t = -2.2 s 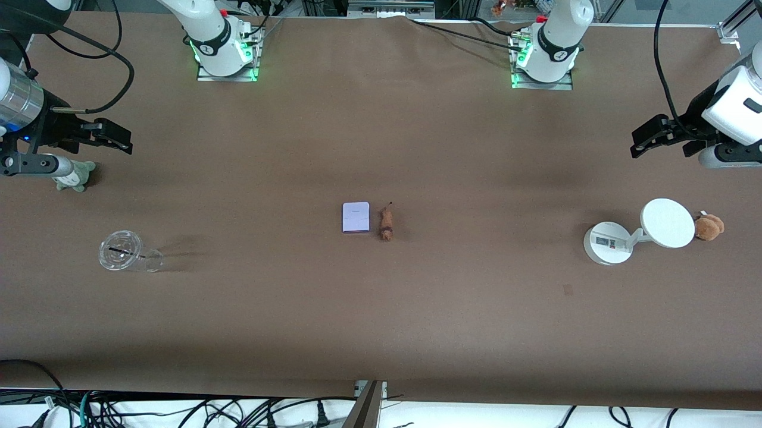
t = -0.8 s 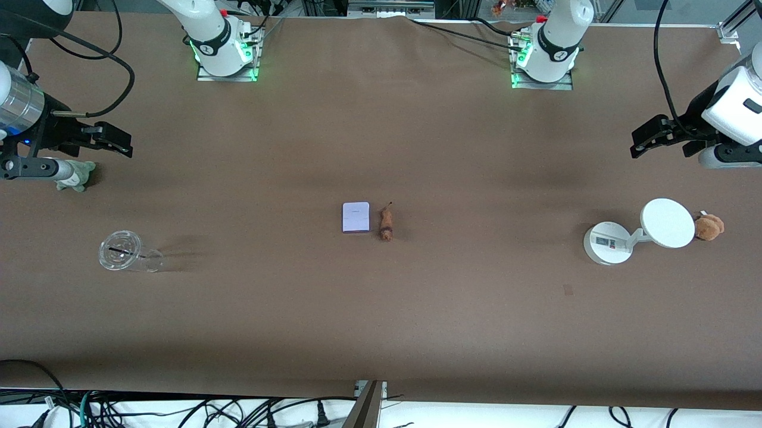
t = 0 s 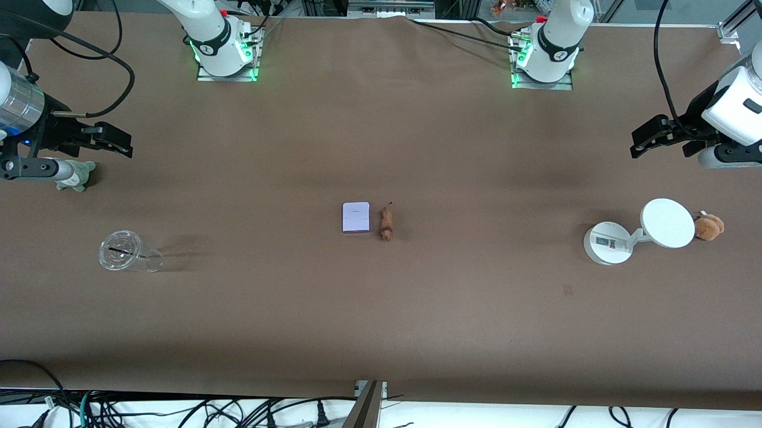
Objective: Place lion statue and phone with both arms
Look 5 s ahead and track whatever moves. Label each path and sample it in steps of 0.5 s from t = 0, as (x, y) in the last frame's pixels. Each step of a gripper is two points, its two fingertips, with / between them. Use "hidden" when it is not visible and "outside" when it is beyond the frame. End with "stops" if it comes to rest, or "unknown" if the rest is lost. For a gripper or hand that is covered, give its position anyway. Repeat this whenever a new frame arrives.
robot's left gripper: (634, 153)/(682, 151) (634, 153)/(682, 151) (634, 153)/(682, 152) (633, 153)/(681, 152) (627, 152)/(676, 152) (617, 146)/(666, 147) (617, 146)/(666, 147) (611, 146)/(659, 147) (611, 152)/(659, 153) (602, 170)/(648, 171) (596, 175)/(641, 176)
robot's right gripper: (80, 153)/(128, 154) (80, 153)/(128, 154) (80, 154)/(128, 155) (87, 162)/(135, 163) (96, 170)/(142, 171) (104, 177)/(149, 178) (126, 190)/(169, 189) (147, 201)/(189, 198) (190, 226)/(229, 221) (253, 235)/(289, 233) (260, 234)/(295, 233)

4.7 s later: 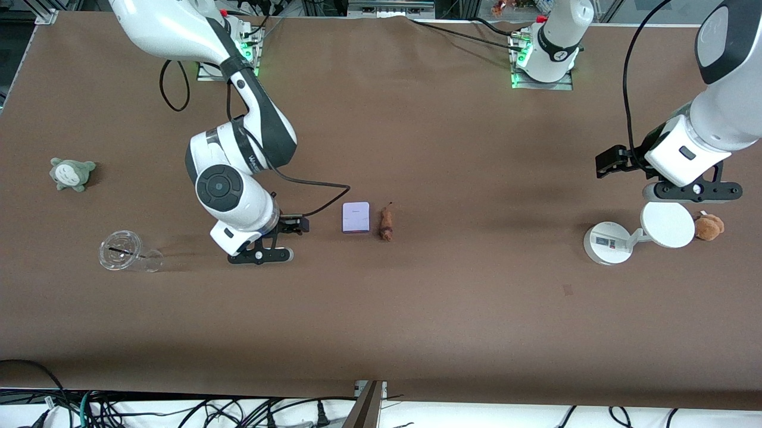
small brown lion statue: (387, 222) (387, 222) (387, 222) (387, 222) (387, 222) hidden hidden hidden hidden hidden (488, 248)
robot's left gripper: (600, 173)/(645, 173) (592, 176)/(637, 177) (586, 184)/(630, 185) (529, 197)/(567, 196) (413, 221)/(446, 213) (374, 229)/(405, 221) (370, 224)/(399, 217) (369, 221)/(393, 216) (377, 222)/(388, 220) (399, 233)/(410, 231) (469, 244)/(481, 241)
robot's right gripper: (262, 233)/(298, 231) (260, 235)/(295, 234) (263, 236)/(298, 234) (276, 232)/(311, 232) (275, 233)/(310, 233) (276, 234)/(311, 234) (280, 234)/(315, 234) (284, 236)/(318, 236) (291, 234)/(325, 235) (300, 232)/(333, 233) (318, 227)/(351, 228)

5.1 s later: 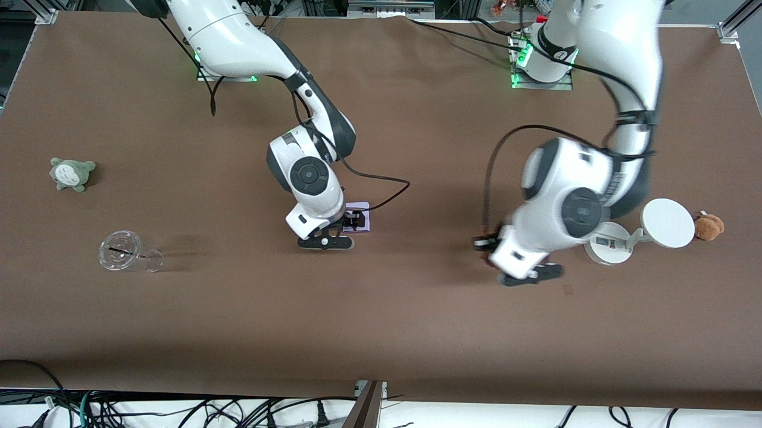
lavender folded phone: (356, 216) (356, 216) (356, 216) (356, 216) (356, 216) (326, 233) (276, 259) (238, 265) (203, 266) stops
small brown lion statue: (488, 248) (560, 248) stops
robot's left gripper: (488, 246)/(500, 244) (555, 244)/(566, 243) (557, 244)/(567, 244) (560, 245)/(571, 245) (557, 246)/(568, 246) (554, 245)/(577, 245) (560, 244)/(592, 243) (582, 217)/(620, 217) (628, 148)/(673, 150) (632, 138)/(679, 141) (644, 148)/(693, 149)
robot's right gripper: (321, 226)/(353, 227) (334, 221)/(365, 221) (338, 221)/(368, 220) (338, 222)/(369, 221) (341, 223)/(370, 221) (332, 234)/(358, 234) (262, 267)/(289, 269) (217, 270)/(243, 273) (188, 271)/(215, 275) (185, 268)/(211, 271) (182, 267)/(209, 270)

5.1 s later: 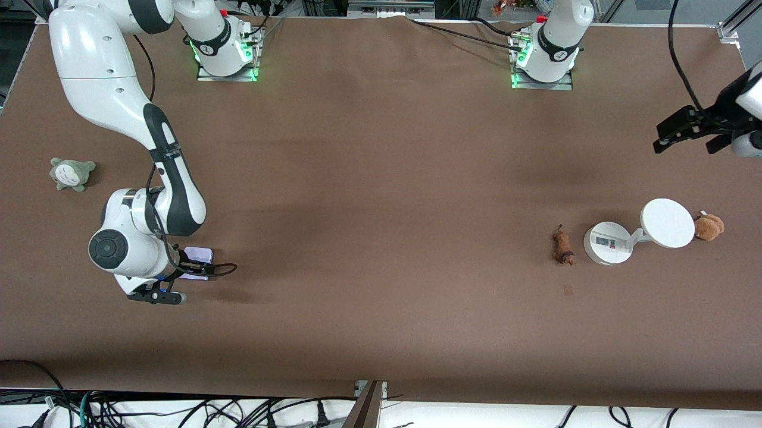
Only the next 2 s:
robot's right gripper: (181, 267)/(208, 270) (170, 275)/(203, 278) (143, 264)/(180, 267) (121, 213)/(163, 215) (109, 152)/(155, 152)

